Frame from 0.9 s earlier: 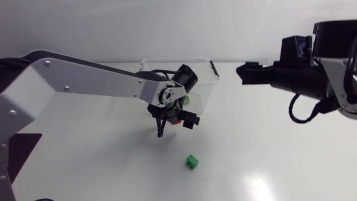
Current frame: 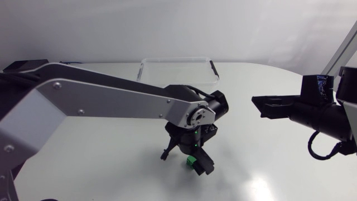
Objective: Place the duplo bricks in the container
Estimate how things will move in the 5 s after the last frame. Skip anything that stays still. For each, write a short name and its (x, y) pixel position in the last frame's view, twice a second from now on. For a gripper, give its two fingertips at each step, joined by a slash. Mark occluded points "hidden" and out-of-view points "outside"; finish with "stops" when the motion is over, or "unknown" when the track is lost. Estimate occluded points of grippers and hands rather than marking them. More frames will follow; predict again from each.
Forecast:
green duplo brick: (192, 162) (184, 126) (176, 90) (169, 66) (165, 67) (159, 85) (158, 93) (158, 93) (158, 93) (159, 91) (160, 89)
robot's left gripper: (182, 152)/(196, 172) (187, 160)/(196, 172) (180, 122)/(186, 129) (159, 56)/(167, 58) (161, 61)/(168, 63) (154, 63)/(169, 66) (150, 61)/(169, 65) (141, 49)/(163, 53) (140, 47)/(161, 50) (137, 50)/(159, 53) (135, 50)/(157, 52)
robot's right gripper: (250, 99)/(274, 99) (250, 108)/(273, 107) (235, 117)/(257, 113) (190, 130)/(211, 122) (170, 122)/(190, 115) (171, 124)/(190, 118) (169, 123)/(188, 116) (168, 123)/(185, 118) (170, 123)/(182, 119) (170, 121)/(181, 118) (172, 123)/(180, 121)

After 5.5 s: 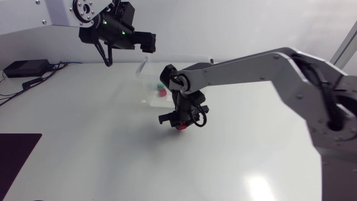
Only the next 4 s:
red duplo brick: (181, 125) (182, 66) (184, 69) (180, 86) (177, 103) stops
robot's left gripper: (135, 51)/(156, 54) (133, 46)/(156, 48) (126, 47)/(149, 49) (121, 39)/(145, 41) (87, 28)/(118, 31) (29, 34)/(69, 38) outside/(38, 69) outside/(23, 91) (10, 108)/(49, 109)
robot's right gripper: (179, 128)/(186, 126) (178, 69)/(188, 69) (180, 71)/(188, 71) (178, 65)/(199, 63) (217, 42)/(246, 41) (269, 53)/(305, 52) (303, 78)/(343, 79) (316, 99)/outside (299, 113)/(337, 115)

